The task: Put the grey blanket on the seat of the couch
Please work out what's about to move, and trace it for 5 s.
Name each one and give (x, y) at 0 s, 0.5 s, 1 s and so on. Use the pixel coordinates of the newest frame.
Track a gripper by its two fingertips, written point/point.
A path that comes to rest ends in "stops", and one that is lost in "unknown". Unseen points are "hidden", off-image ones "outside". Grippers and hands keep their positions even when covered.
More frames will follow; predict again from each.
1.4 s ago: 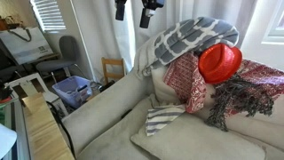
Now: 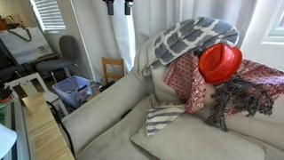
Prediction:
grey patterned blanket: (183, 41) (183, 41) (183, 41) (183, 41) (183, 41) (183, 41) (183, 41) (183, 40) (183, 37) (184, 35) (190, 33)
black robot gripper: (111, 15)/(127, 15) (126, 15)/(138, 13) (130, 18)/(142, 17) (138, 28)/(146, 26) (146, 35)/(154, 32) (153, 33)/(159, 31) (160, 31)/(164, 29) (166, 28)/(168, 27) outside outside outside

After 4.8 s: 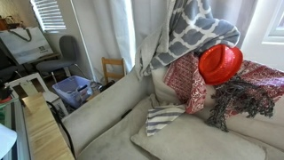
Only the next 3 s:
grey patterned blanket: (185, 34) (198, 31) (202, 30) (206, 30) (213, 33) (207, 54) (196, 82)
red sequin hat: (220, 64) (221, 64) (221, 64) (221, 64) (221, 70) (220, 77) (219, 83)
red patterned cloth: (220, 84) (221, 84) (221, 84) (221, 84) (221, 87) (228, 93) (238, 100)
dark fringed scarf: (238, 99) (239, 99) (239, 99) (239, 99) (239, 103) (245, 120) (253, 142)

